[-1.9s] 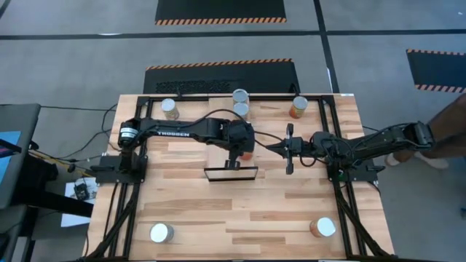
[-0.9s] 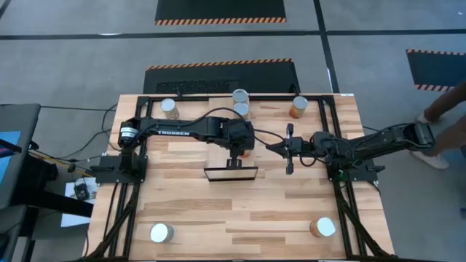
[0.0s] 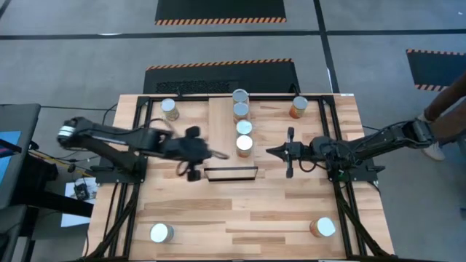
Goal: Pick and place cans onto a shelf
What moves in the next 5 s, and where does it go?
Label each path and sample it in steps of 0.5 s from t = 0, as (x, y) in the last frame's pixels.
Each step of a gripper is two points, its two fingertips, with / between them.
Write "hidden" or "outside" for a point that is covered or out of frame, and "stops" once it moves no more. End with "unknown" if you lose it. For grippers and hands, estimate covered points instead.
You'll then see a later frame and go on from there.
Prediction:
orange-labelled can: (298, 108) (298, 108) (298, 108) (298, 108) (298, 108) (298, 108) (298, 108) (298, 106) (298, 105) (293, 103) (264, 106)
robot's left gripper: (211, 156)/(211, 156) (199, 144)/(199, 144) (193, 126)/(193, 126) (192, 119)/(192, 119) (197, 116)/(197, 116) (203, 112)/(203, 112) (205, 113)/(205, 113) (206, 114)/(206, 114) (206, 115)/(206, 115) (206, 114)/(206, 114) (204, 112)/(204, 112)
robot's right gripper: (266, 151)/(266, 150) (268, 147)/(268, 146) (277, 121)/(277, 121) (284, 108)/(284, 108) (291, 101)/(291, 101) (289, 105)/(289, 105) (292, 110)/(293, 109) (289, 104)/(295, 101) (293, 102)/(296, 100) (296, 101)/(296, 101) (270, 98)/(270, 98)

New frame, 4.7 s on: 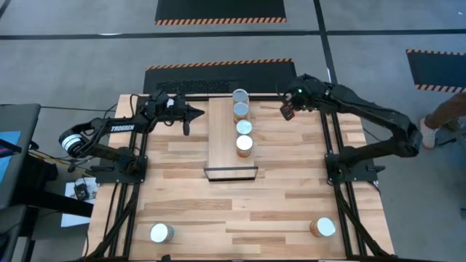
orange-labelled can: (291, 102) (246, 108) (224, 137) hidden hidden hidden hidden hidden hidden hidden hidden
robot's right gripper: (290, 100)/(290, 99) (250, 108)/(250, 108) (221, 134)/(221, 134) (217, 146)/(217, 146) (219, 148)/(219, 148) (218, 148)/(218, 148) (217, 148)/(217, 148) (219, 149)/(219, 149) (218, 151)/(218, 151) stops

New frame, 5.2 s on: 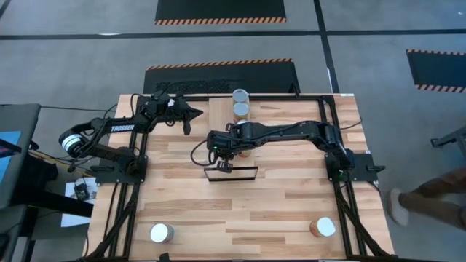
robot's left gripper: (203, 112)/(203, 112) (203, 112)/(203, 112) (203, 112)/(203, 112) (203, 112)/(203, 112) (203, 111)/(203, 111) (198, 118)/(198, 118) (186, 150)/(186, 150) (173, 185)/(173, 185) (165, 210)/(165, 213) (165, 219)/(164, 225) (163, 221)/(161, 227)
robot's right gripper: (221, 153)/(222, 150) (221, 154)/(222, 147) (233, 151)/(233, 146) (242, 145)/(242, 144) (260, 135)/(260, 135) (271, 127)/(271, 127) stops

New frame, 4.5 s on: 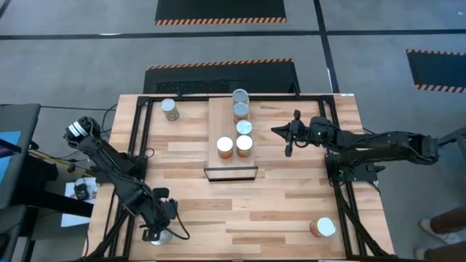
teal-labelled can: (161, 234) (159, 237) (159, 237) (159, 237) (159, 238) (158, 238) (158, 239) (166, 231) (182, 215) (197, 146) (204, 121)
robot's left gripper: (165, 219)/(164, 225) (163, 221)/(161, 227) (164, 225)/(162, 231) (164, 225)/(163, 230) (163, 226)/(162, 229) (163, 225)/(161, 230) (161, 227)/(159, 232) (164, 227)/(164, 228) (179, 205)/(179, 205) (189, 134)/(189, 134) (203, 92)/(203, 92)

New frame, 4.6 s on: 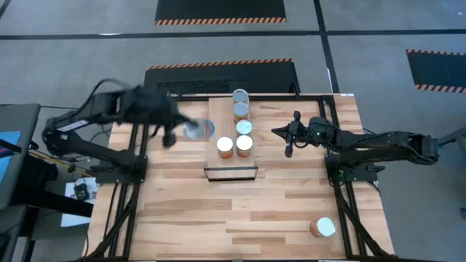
teal-labelled can: (199, 130) (206, 119) (212, 108) (217, 102) (218, 102) (218, 102) (218, 103) (218, 103) (217, 101) (218, 103) (218, 106)
robot's left gripper: (190, 121)/(190, 121) (207, 91)/(207, 91) (214, 91)/(214, 91) (216, 93)/(216, 93) (216, 92)/(216, 92) (216, 92)/(216, 92) (214, 91)/(214, 91) (216, 93)/(216, 93) (216, 92)/(216, 92) (215, 91)/(216, 93) (214, 95)/(215, 96)

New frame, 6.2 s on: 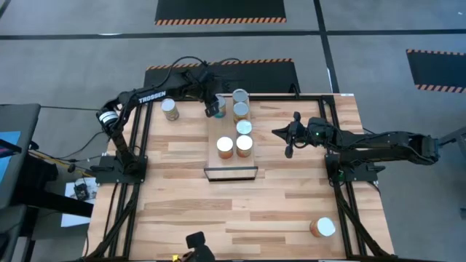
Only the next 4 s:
robot's left gripper: (218, 100)/(218, 100) (222, 101)/(222, 101) (222, 99)/(222, 99) (222, 97)/(222, 97) (223, 97)/(223, 97) (223, 106)/(223, 106) (208, 113)/(208, 113) (207, 112)/(207, 112) (206, 109)/(206, 109)
robot's right gripper: (272, 132)/(272, 131) (272, 132)/(272, 131) (272, 132)/(272, 131) (272, 132)/(272, 131) (272, 132)/(272, 132) (270, 132)/(270, 131) (262, 148)/(262, 148) (285, 184)/(285, 184) (312, 229)/(312, 229)

